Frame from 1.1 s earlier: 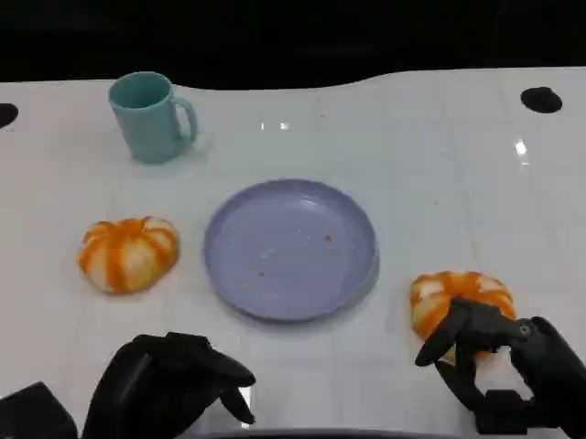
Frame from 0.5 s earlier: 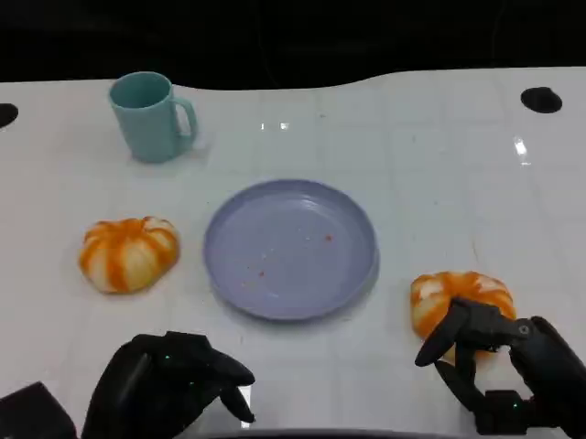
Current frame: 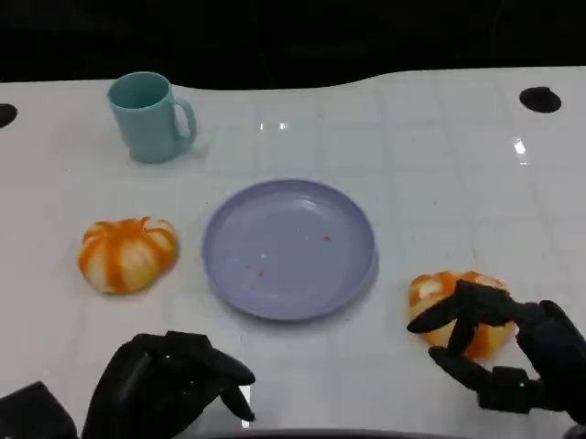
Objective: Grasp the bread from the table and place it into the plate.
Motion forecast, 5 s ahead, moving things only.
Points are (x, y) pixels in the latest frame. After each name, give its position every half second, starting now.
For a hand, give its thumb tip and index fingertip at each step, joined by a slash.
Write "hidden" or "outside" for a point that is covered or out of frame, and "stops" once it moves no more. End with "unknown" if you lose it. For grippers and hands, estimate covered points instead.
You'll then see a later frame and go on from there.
orange-striped bread bun: (461, 315) (461, 315) (461, 315) (461, 314) (460, 314) (460, 314) (454, 299) (450, 284) (439, 244) (416, 202) (370, 224)
left black robot hand: (253, 421)/(255, 380) (251, 420)/(253, 379) (254, 420)/(255, 379) (256, 422)/(257, 380) (257, 423)/(259, 381) (259, 424)/(261, 383) (259, 424)/(261, 383) (259, 424)/(261, 383) (261, 424)/(263, 383) stops
right black robot hand: (430, 350)/(408, 328) (448, 364)/(411, 273) (457, 374)/(417, 278) (456, 371)/(418, 280) (448, 360)/(415, 280) (439, 348)/(413, 280) (431, 320)/(410, 270) (426, 303)/(408, 263) (413, 276)/(400, 236) (393, 240)/(385, 206) (354, 249)/(336, 203)

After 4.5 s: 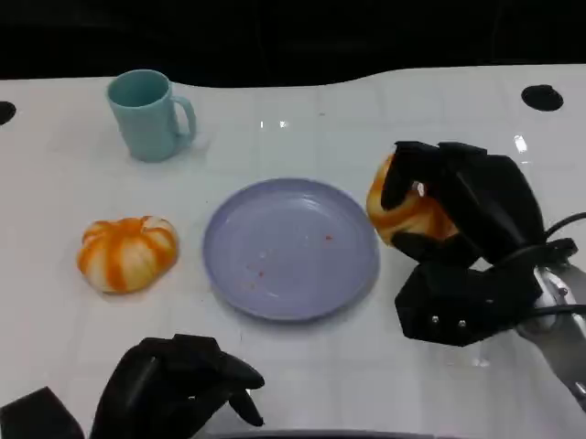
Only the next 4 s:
orange-striped bread bun: (416, 202) (370, 224) (324, 245) (296, 259) stops
right black robot hand: (393, 240)/(385, 206) (354, 249)/(336, 203) (315, 259)/(288, 199) (299, 274)/(266, 204) (318, 297)/(285, 219) (384, 314)/(350, 290) (445, 352)/(423, 366) (458, 375)/(441, 389) (453, 373)/(436, 386)

